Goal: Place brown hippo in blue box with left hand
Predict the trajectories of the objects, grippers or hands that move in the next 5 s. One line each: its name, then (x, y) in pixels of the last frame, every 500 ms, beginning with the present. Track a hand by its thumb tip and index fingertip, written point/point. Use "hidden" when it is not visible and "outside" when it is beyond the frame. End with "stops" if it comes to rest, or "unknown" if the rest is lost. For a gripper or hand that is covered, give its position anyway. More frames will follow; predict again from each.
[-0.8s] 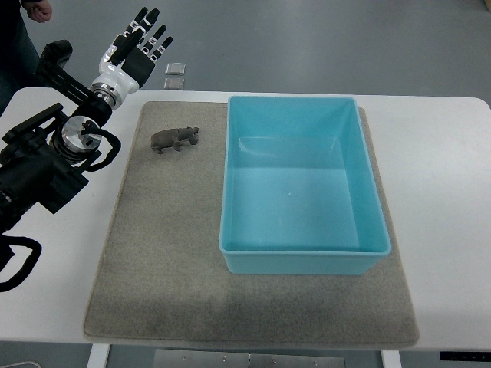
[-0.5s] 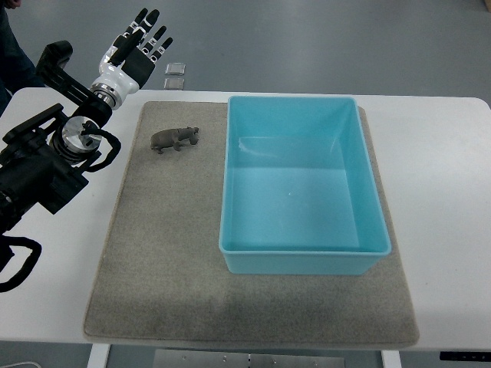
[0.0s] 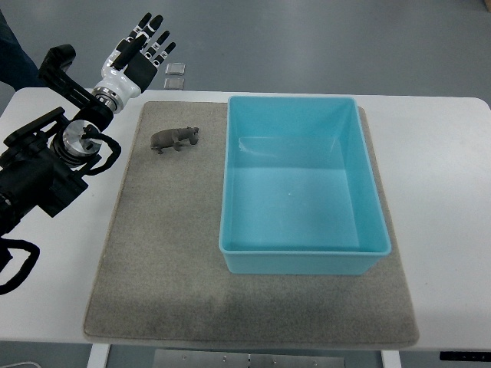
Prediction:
brown toy hippo: (174, 139) (174, 139) (174, 139) (174, 139) (174, 139) (174, 139) (174, 139) (169, 143) (168, 138) (185, 97) (248, 100)
left robot hand: (161, 16)/(150, 13) (184, 34)/(167, 12) (212, 75)/(203, 35) (199, 110)/(203, 62) (178, 143)/(199, 95) (168, 152)/(194, 107) (171, 157)/(195, 125) (172, 156)/(191, 135) (175, 147)/(191, 130) (193, 107)/(210, 87) (255, 113)/(274, 90)

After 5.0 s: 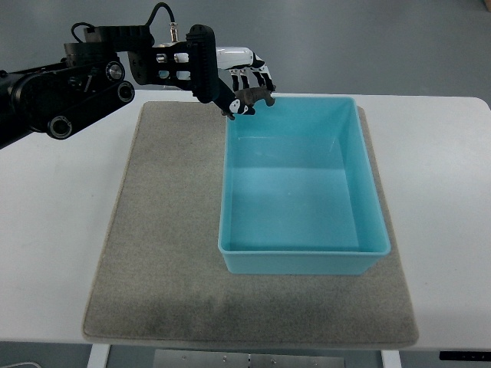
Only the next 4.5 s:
brown toy hippo: (248, 100) (268, 127) (266, 138) (263, 143) (262, 144) (263, 148) stops
left robot hand: (255, 113)/(274, 90) (274, 140)/(295, 118) (270, 143)/(295, 117) (266, 138)/(291, 108) (238, 109)/(250, 65) (205, 75)/(203, 26) (174, 26)/(153, 6) (153, 6)/(133, 0) (138, 2)/(127, 0) (139, 2)/(125, 3)

